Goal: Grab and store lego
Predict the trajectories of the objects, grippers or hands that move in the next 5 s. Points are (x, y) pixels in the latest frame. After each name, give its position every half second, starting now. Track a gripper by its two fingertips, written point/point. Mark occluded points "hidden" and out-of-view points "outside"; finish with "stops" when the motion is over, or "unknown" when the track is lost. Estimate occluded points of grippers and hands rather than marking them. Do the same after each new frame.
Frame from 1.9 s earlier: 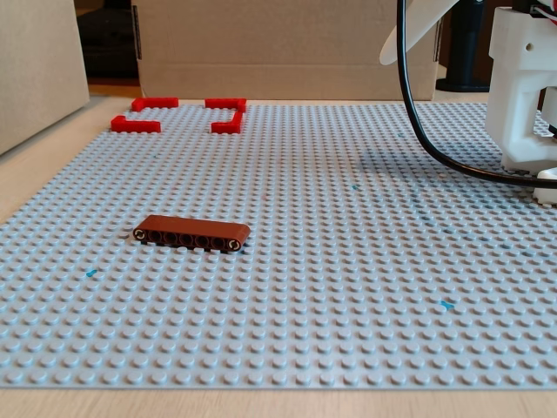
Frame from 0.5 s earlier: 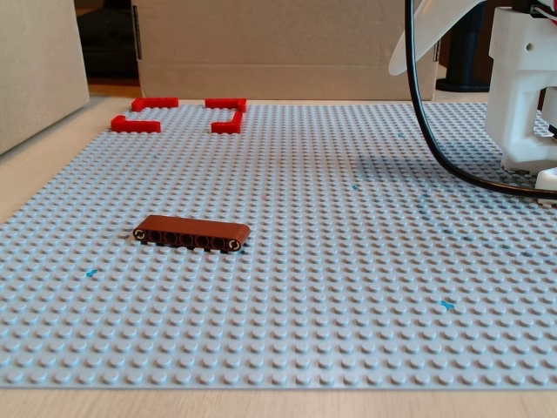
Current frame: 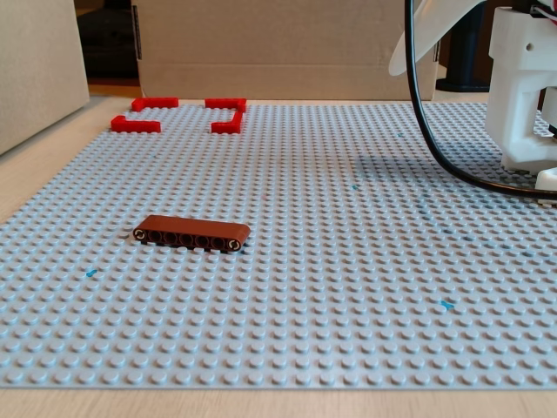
white gripper: (393, 73)/(395, 71) (379, 31)/(381, 30) (377, 4)/(380, 3) (290, 46)/(295, 43) (243, 67)/(252, 63) (232, 59)/(242, 54) (210, 56)/(220, 50) (185, 57)/(195, 53) (157, 78)/(172, 74) (154, 79)/(173, 76) (148, 80)/(168, 78)

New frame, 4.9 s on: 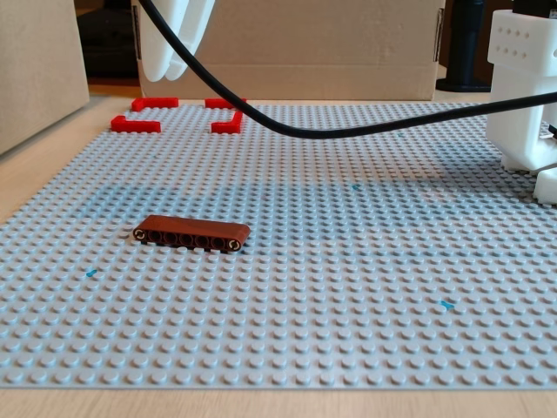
white gripper: (153, 81)/(172, 78) (128, 77)/(151, 78) (129, 164)/(151, 156) (119, 169)/(143, 159) (144, 175)/(163, 166) (143, 179)/(163, 169) (140, 192)/(161, 181) (136, 207)/(157, 194) (132, 221)/(154, 208) (147, 228)/(168, 213) (158, 234)/(178, 217)

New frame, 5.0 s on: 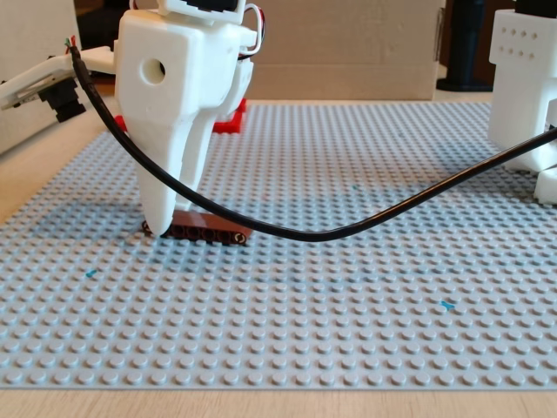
brown lego beam: (198, 226) (197, 226) (196, 226) (195, 181) (183, 71) (171, 0) hidden hidden hidden hidden hidden
white gripper: (158, 234)/(178, 217) (158, 234)/(177, 217) (158, 234)/(176, 217) (154, 190)/(174, 174) outside outside outside outside outside outside outside

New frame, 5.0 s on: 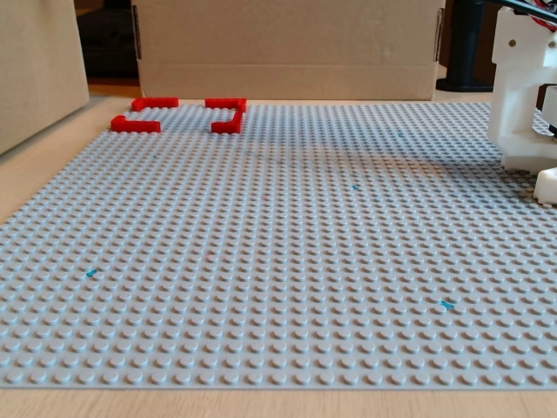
brown lego beam: hidden hidden hidden (154, 19) (149, 53) (148, 79) (154, 88) (160, 98) (164, 106) (167, 115) (168, 117)
white gripper: outside outside outside (128, 18)/(137, 13) (125, 55)/(134, 48) (125, 82)/(134, 75) (131, 92)/(140, 85) (138, 102)/(146, 95) (142, 111)/(149, 103) (145, 119)/(152, 112) (154, 124)/(151, 111)

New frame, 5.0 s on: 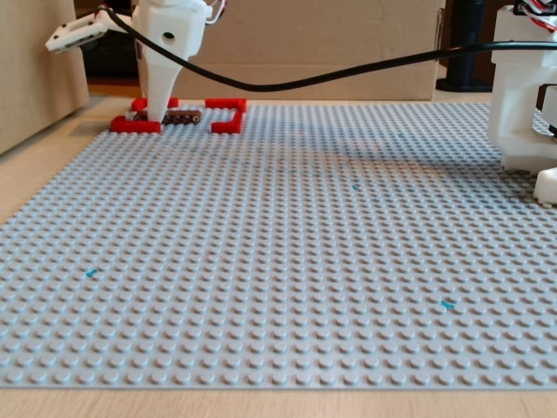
white gripper: (154, 124)/(151, 111) (159, 98)/(157, 88) (166, 61)/(169, 54) outside outside outside outside outside (369, 9)/(372, 7) (379, 32)/(382, 30) (387, 63)/(390, 61)

